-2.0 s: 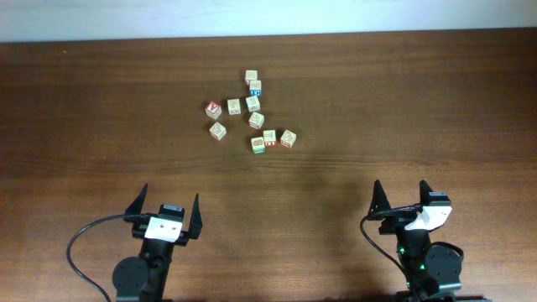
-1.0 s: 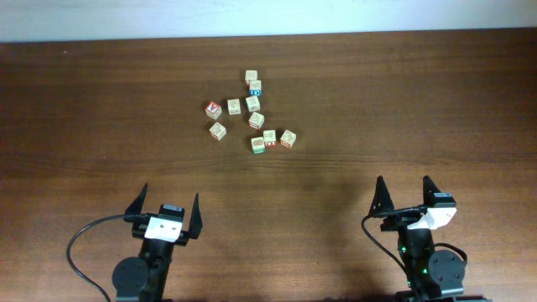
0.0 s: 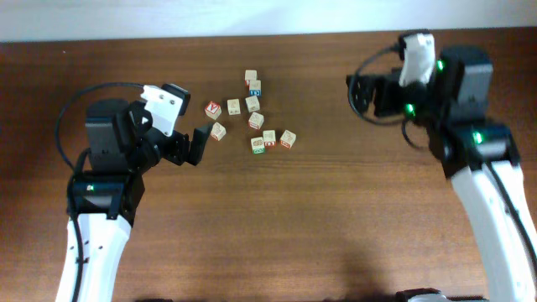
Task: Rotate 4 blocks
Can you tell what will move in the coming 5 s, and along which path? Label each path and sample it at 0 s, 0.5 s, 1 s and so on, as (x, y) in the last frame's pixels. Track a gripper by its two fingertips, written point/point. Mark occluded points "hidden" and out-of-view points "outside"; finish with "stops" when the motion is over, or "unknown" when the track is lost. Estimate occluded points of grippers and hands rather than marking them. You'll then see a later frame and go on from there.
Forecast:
wooden block with red letter face: (288, 138) (287, 140) (301, 156) (316, 181) (320, 190) stops
wooden block with red side: (269, 138) (269, 138) (269, 138) (269, 138) hidden hidden (307, 187) (300, 190) stops
wooden block with green side: (258, 145) (258, 145) (258, 145) (258, 145) (257, 146) (257, 147) (257, 147) (257, 147) hidden hidden (274, 191)
robot's left gripper: (168, 105)/(210, 125) (162, 131)/(204, 134) (148, 145)/(190, 138) stops
robot's right gripper: (349, 81)/(390, 73) (286, 102)/(316, 105) (291, 141)/(300, 143) (315, 186)/(323, 185) (269, 112)/(295, 110) (269, 137)/(279, 135) (299, 177)/(311, 178) (282, 162)/(299, 161) (254, 146)/(264, 146) (267, 188)/(278, 187) (237, 107)/(260, 108)

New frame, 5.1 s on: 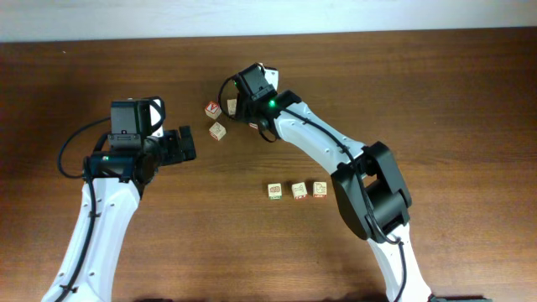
wooden block with red letter face: (320, 190) (320, 190) (320, 190) (320, 190) hidden (333, 192) hidden (333, 192) stops
wooden block with red side: (300, 190) (300, 190) (300, 190) (300, 190) (304, 190) (321, 190) hidden hidden hidden (321, 190) (321, 190)
wooden block with green side: (274, 191) (274, 191) (279, 191) (281, 191) (290, 192) (307, 190) hidden hidden hidden (308, 188) (308, 188)
wooden picture block with red edge: (256, 120) (252, 145) (261, 192) (263, 192) (278, 191) (295, 185) stops
robot's left gripper: (149, 146)/(190, 139) (149, 147)/(190, 139) (149, 147)/(190, 139) (149, 147)/(190, 139) (149, 146)/(190, 139) (149, 146)/(190, 139) (149, 146)/(190, 139) (149, 146)/(190, 139) (148, 146)/(190, 139) (168, 143)/(203, 138) (167, 143)/(205, 138)
robot's right gripper: (243, 106)/(266, 108) (246, 138)/(256, 137) (252, 187)/(269, 185) (234, 179)/(238, 179) (262, 193)/(262, 193) (272, 168)/(283, 167) (305, 203)/(307, 204) (306, 200)/(306, 200) (381, 160)/(386, 161) (295, 157)/(295, 157) (295, 173)/(295, 173)

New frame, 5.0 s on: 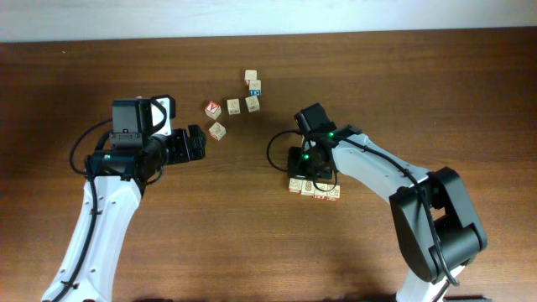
wooden block with red letter face: (333, 192) (333, 192) (333, 192) (333, 192) (333, 192) (333, 192) (333, 192) (333, 192) (331, 191) (326, 186) (313, 176)
wooden block with red side: (321, 190) (321, 190) (321, 190) (321, 190) (321, 190) (321, 190) (321, 190) (320, 190) (318, 190) (313, 185) (300, 177)
wooden block with green side: (308, 188) (308, 188) (308, 188) (308, 188) (308, 188) (308, 188) (308, 188) (308, 188) (306, 187) (301, 183) (289, 178)
wooden picture block with red edge: (295, 185) (295, 185) (295, 185) (295, 185) (295, 185) (295, 185) (295, 185) (295, 185) (293, 185) (289, 183) (279, 178)
robot's left gripper: (167, 143)/(205, 138) (166, 143)/(205, 137) (166, 143)/(205, 137) (233, 150)/(257, 150) (280, 180)/(280, 180) (287, 183)/(287, 183) (290, 183)/(290, 183) (290, 184)/(290, 184) (288, 183)/(288, 183) (287, 183)/(287, 183) (278, 179)/(278, 179)
robot's right gripper: (295, 173)/(295, 173) (284, 165)/(285, 165) (287, 179)/(287, 179) (408, 162)/(417, 165) (374, 174)/(375, 174) (374, 183)/(374, 183) (368, 193)/(368, 193) (347, 193)/(347, 193) (339, 193)/(339, 193) (338, 189)/(338, 189) (321, 177)/(321, 177)

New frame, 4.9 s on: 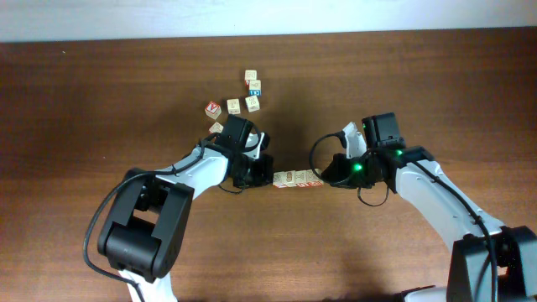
wooden block with red letter face: (315, 177) (308, 170) (305, 169) (315, 184) (310, 187) (296, 190) (294, 191) (294, 190) stops
wooden block with red side: (301, 178) (296, 173) (294, 172) (302, 182) (299, 185) (284, 188) (281, 190) (282, 189) stops
wooden block with green side: (289, 179) (286, 175) (284, 174) (289, 180) (285, 182) (273, 185) stops
wooden picture block with red edge: (279, 179) (277, 177) (276, 176) (278, 178) (274, 180) (261, 182) stops
robot's left gripper: (278, 180)/(278, 180) (276, 178)/(276, 178) (275, 178)/(275, 178) (274, 178)/(274, 178) (270, 180)/(270, 180) (256, 182)/(256, 182) (243, 182)/(243, 182) (254, 182)/(254, 182) stops
robot's right gripper: (322, 176)/(322, 176) (314, 170)/(314, 170) (312, 168)/(312, 168) (321, 182)/(321, 182) (317, 188)/(317, 188) (306, 192)/(306, 192) (307, 195)/(307, 195) (305, 194)/(306, 194) (303, 190)/(303, 190) (298, 186)/(298, 186) (327, 187)/(327, 187)

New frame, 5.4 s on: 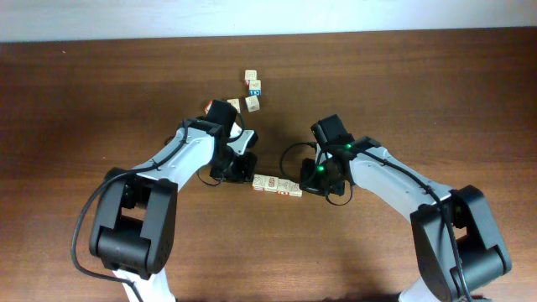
wooden block with red letter face: (295, 189) (290, 186) (274, 173) (263, 170) stops
wooden block with red side: (284, 186) (278, 184) (265, 176) (261, 175) stops
wooden block with green side: (271, 184) (265, 182) (258, 177) stops
robot's left gripper: (254, 180)/(254, 180) (251, 179)/(251, 179) (244, 179)/(244, 179) (244, 176)/(244, 176) (224, 160)/(224, 160) (224, 161)/(224, 161) (110, 109)/(165, 100) (109, 109)/(164, 100) (109, 109)/(164, 100) (110, 166)/(161, 160) (128, 193)/(175, 188)
robot's right gripper: (304, 188)/(304, 188) (300, 185)/(300, 185) (282, 172)/(282, 172) (261, 168)/(261, 168) (256, 168)/(258, 168) (255, 161)/(260, 160) (399, 174)/(453, 173) (423, 181)/(478, 187) (382, 181)/(426, 181) stops

